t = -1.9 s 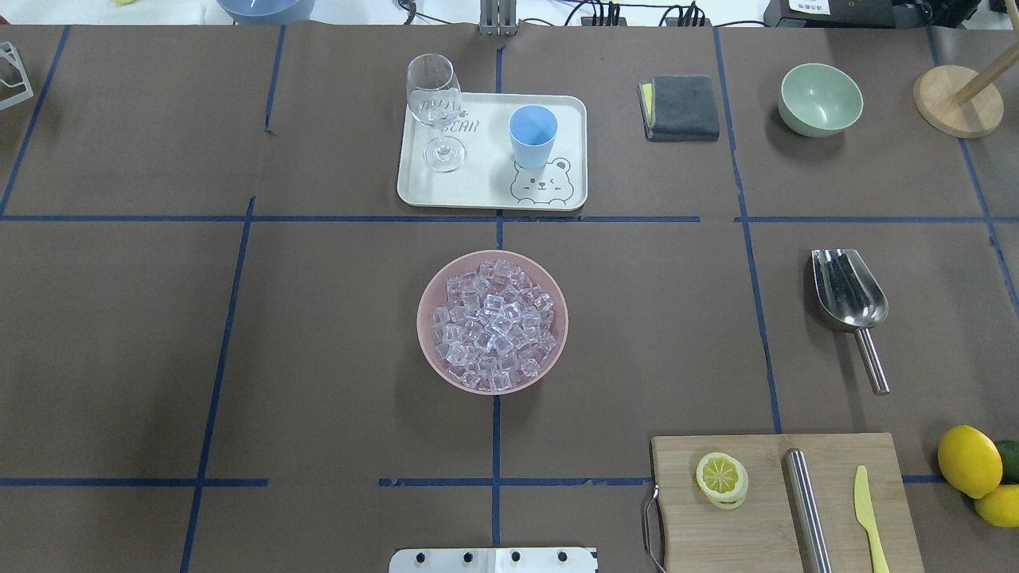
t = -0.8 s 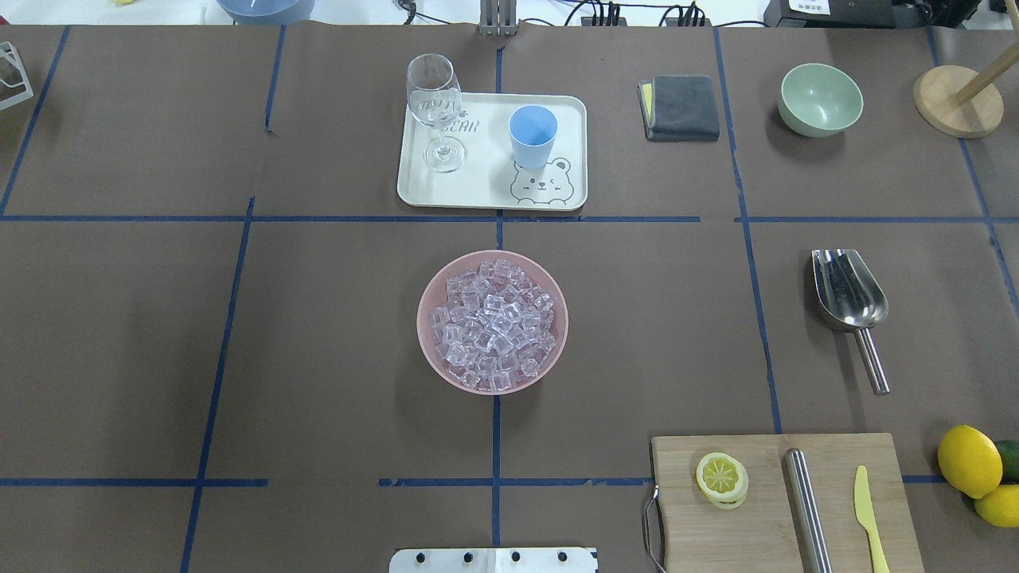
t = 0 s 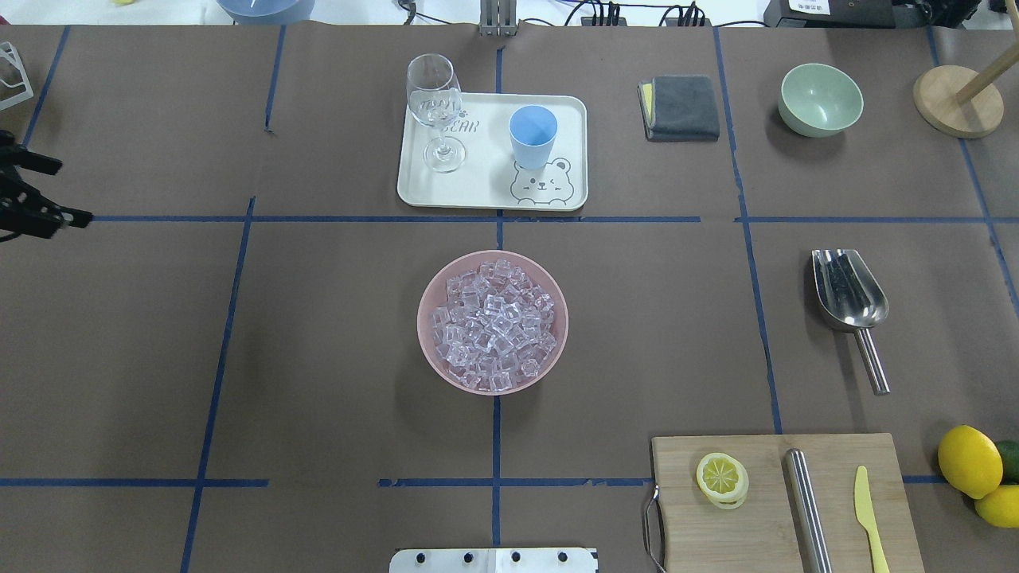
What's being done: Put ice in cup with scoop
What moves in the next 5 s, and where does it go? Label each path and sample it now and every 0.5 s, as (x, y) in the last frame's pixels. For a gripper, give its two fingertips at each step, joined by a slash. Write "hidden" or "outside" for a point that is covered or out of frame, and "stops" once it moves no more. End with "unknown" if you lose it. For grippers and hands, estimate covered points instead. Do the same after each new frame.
metal ice scoop: (852, 301) (852, 301) (852, 301) (852, 301) (852, 301) (852, 301) (851, 296) (848, 278) (840, 242) (823, 199) (812, 172)
robot's left gripper: (60, 170)/(88, 218) (173, 202)/(198, 257) (243, 201)/(265, 259) (283, 189)/(304, 249) (291, 190)/(311, 249) (300, 190)/(320, 249) (305, 188)/(325, 247) (308, 186)/(329, 246) (312, 183)/(332, 243) stops
robot's right gripper: outside outside (975, 234)/outside (870, 277)/(929, 282) (831, 323)/(892, 325) (836, 351)/(896, 351) (845, 358)/(871, 358) (848, 350)/(861, 350) (841, 307)/(854, 306) (823, 270)/(836, 268) (833, 247)/(846, 240)

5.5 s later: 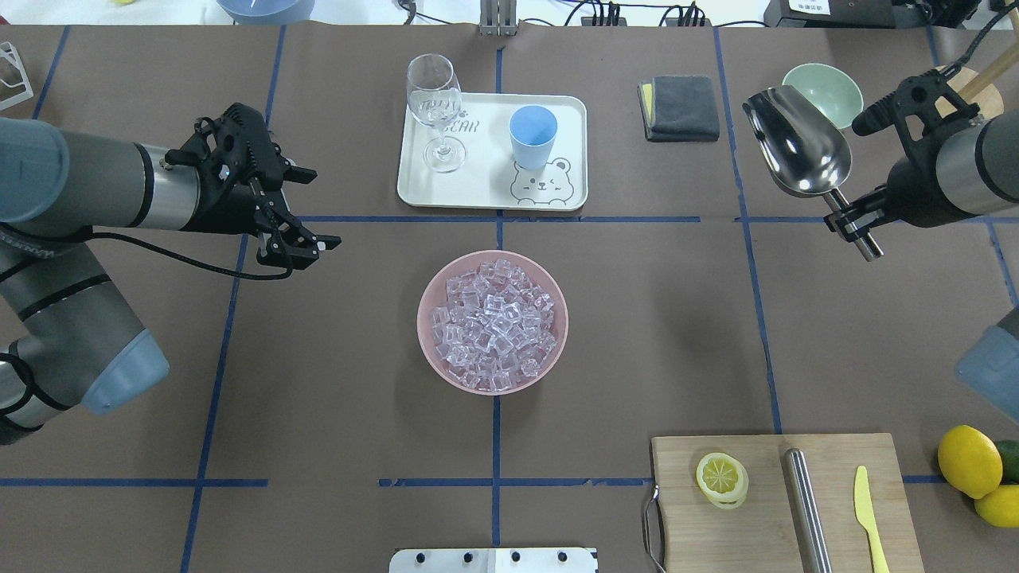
metal ice scoop: (804, 153) (776, 131) (743, 152) (717, 198) (700, 230) (687, 240) (669, 245) (645, 258) (621, 274) (594, 288) (589, 291)
robot's left gripper: (316, 181)/(337, 241) (316, 180)/(338, 241) (317, 185)/(338, 245) (325, 198)/(345, 257) (337, 224)/(355, 283) (352, 261)/(366, 318) (385, 310)/(385, 369) (409, 301)/(409, 358) stops
robot's right gripper: (823, 218)/(836, 210) (796, 196)/(810, 187) (797, 209)/(808, 197) (782, 234)/(789, 219) (778, 251)/(782, 235) (762, 259)/(764, 242) (747, 253)/(748, 236) (736, 263)/(737, 246) (715, 283)/(715, 266) (676, 282)/(676, 265) (650, 273)/(649, 257)

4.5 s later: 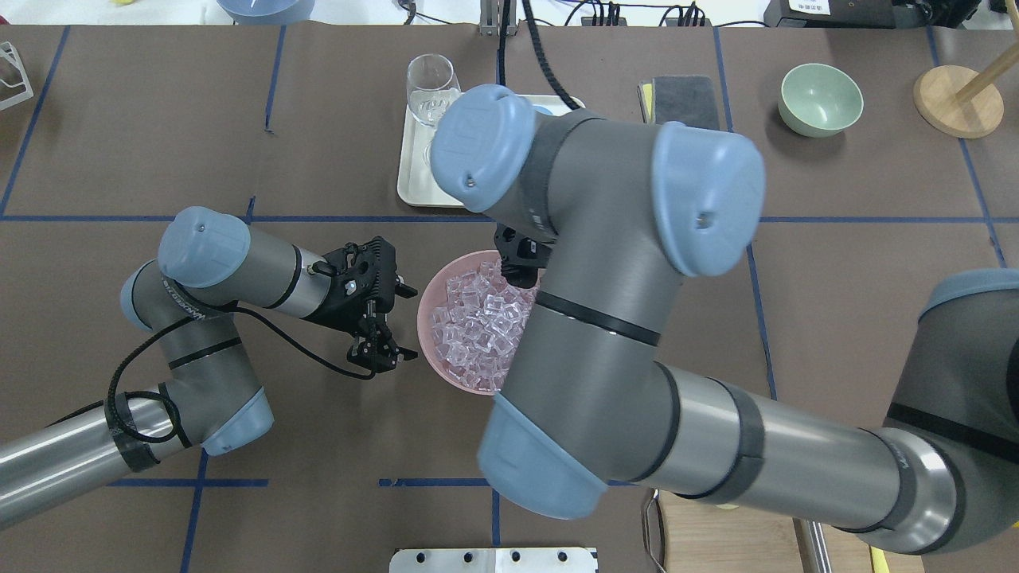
metal ice scoop: (592, 288) (588, 291) (582, 298) (573, 305) (569, 310) (563, 316) (557, 320) (551, 321) (540, 321) (531, 320) (527, 318)
robot's right gripper: (674, 282)/(674, 264) (651, 273)/(650, 257) (656, 281)/(654, 264) (651, 289)/(649, 272) (650, 293)/(648, 276) (645, 299)/(642, 282) (640, 305)/(637, 288) (633, 303)/(630, 287) (621, 302)/(619, 286) stops

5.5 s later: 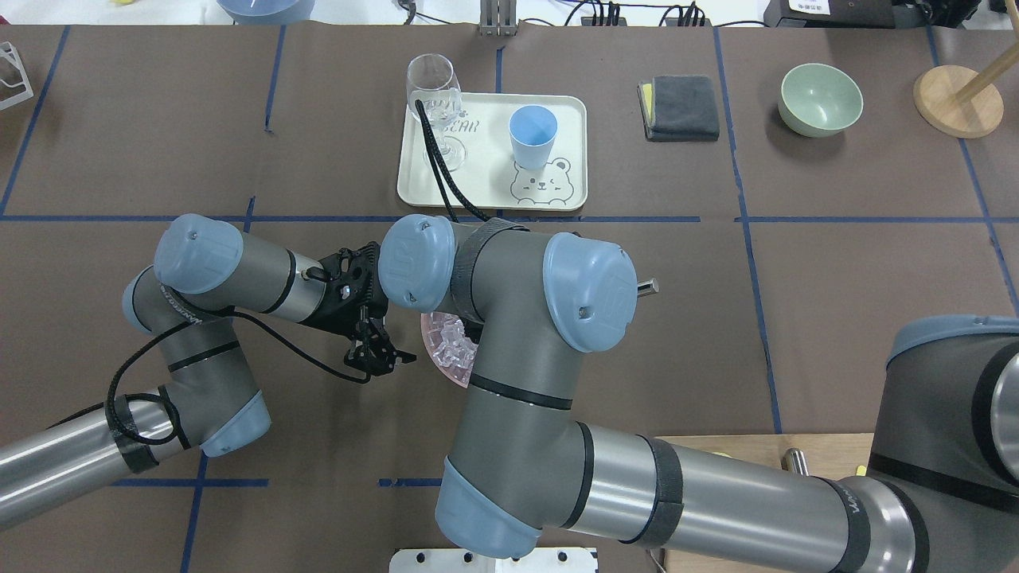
metal ice scoop: (524, 317) (528, 317) (533, 316) (539, 316) (542, 314) (538, 308) (535, 301) (545, 277) (562, 246) (584, 196) (596, 173)
pink bowl of ice cubes: (495, 320) (501, 321) (507, 318) (513, 314) (516, 311) (507, 316) (498, 320) stops
robot's left gripper: (414, 301)/(413, 358) (415, 301)/(413, 358) (414, 299)/(413, 356) (414, 297)/(413, 355) (414, 296)/(413, 354) (414, 296)/(413, 354) (415, 296)/(414, 353) (416, 294)/(414, 352) (416, 294)/(414, 353) (411, 286)/(411, 344) (368, 240)/(374, 297)
robot's right gripper: (618, 307)/(615, 292) (616, 308)/(613, 294) (620, 317)/(617, 302) (623, 318)/(621, 304) (618, 315)/(617, 301) (614, 311)/(613, 297) (609, 309)/(608, 295) (615, 305)/(614, 291) (643, 267)/(643, 253) (662, 233)/(663, 218) (670, 216)/(672, 202)

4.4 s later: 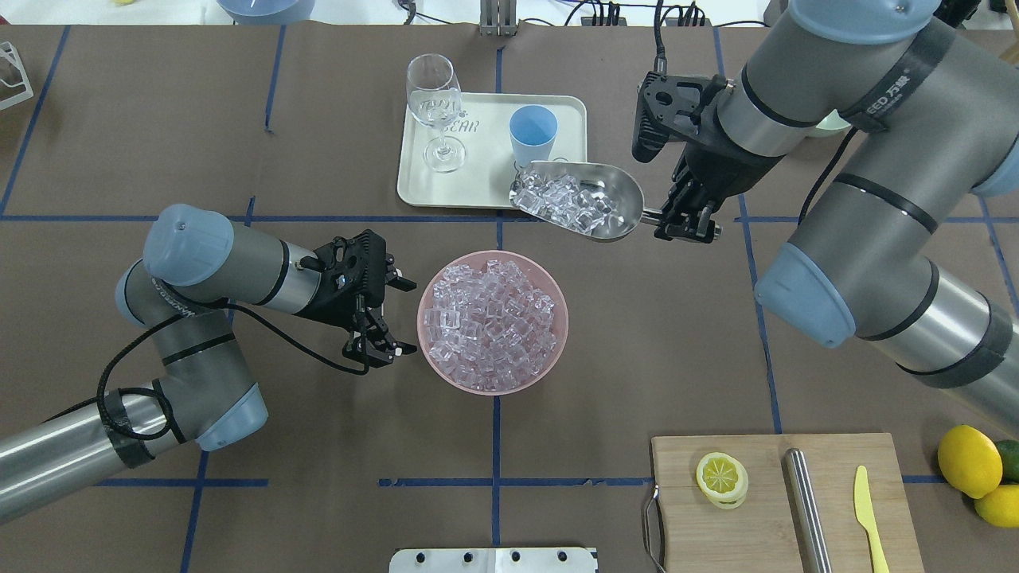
metal ice scoop: (583, 201) (590, 179) (624, 154) (646, 132) (627, 127) (607, 127) (592, 125) (579, 124) (576, 124) hidden hidden
robot's left gripper: (413, 291)/(413, 349) (383, 254)/(386, 311) (307, 173)/(326, 224) (260, 126)/(292, 168) (218, 119)/(256, 157) (159, 133)/(201, 166) (123, 132)/(168, 162) (106, 142)/(153, 172) stops
robot's right gripper: (660, 237)/(662, 222) (667, 220)/(669, 206) (689, 206)/(694, 193) (701, 190)/(709, 179) (670, 186)/(679, 177) (643, 182)/(653, 173) (622, 177)/(632, 169) (624, 172)/(634, 163) (640, 169)/(649, 159) (646, 158)/(654, 147) (654, 140)/(662, 127)

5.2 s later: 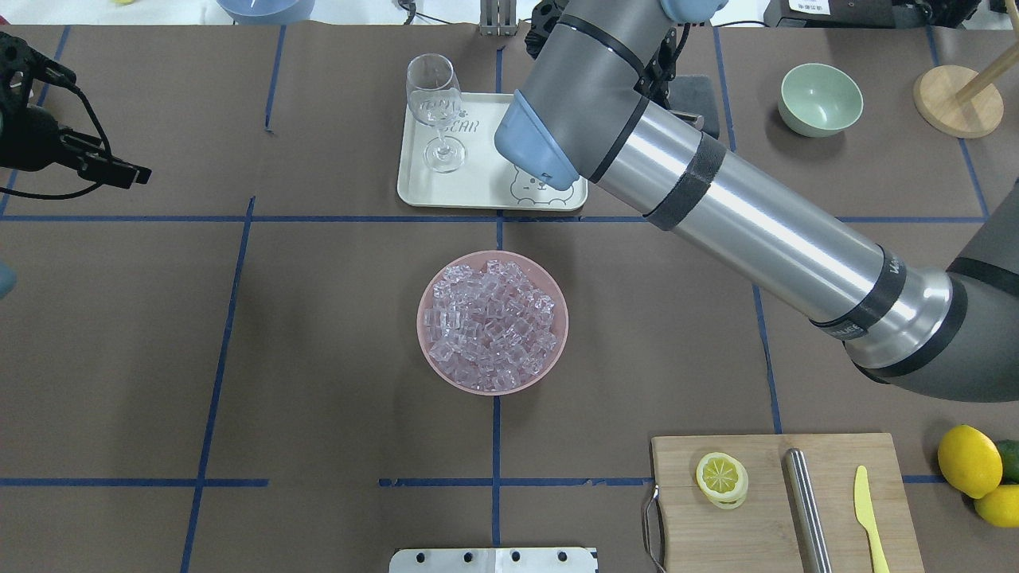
metal ice scoop: hidden (588, 117) (608, 115) (655, 116) (736, 134) (804, 171) (854, 216) (904, 260) (899, 278) (886, 292) (876, 303)
robot's left gripper: (101, 148)/(147, 177) (101, 148)/(147, 177) (101, 147)/(147, 176) (88, 143)/(136, 172) (29, 151)/(78, 180) outside/(42, 181) outside outside outside outside outside
robot's right gripper: (656, 134)/(664, 121) (670, 125)/(677, 112) (679, 124)/(685, 110) (731, 135)/(738, 120) (815, 176)/(822, 162) (908, 233)/(918, 221) (958, 277)/(968, 266) (962, 318)/(974, 311) (933, 331)/(947, 328) (911, 342)/(926, 340) (901, 355)/(917, 353)

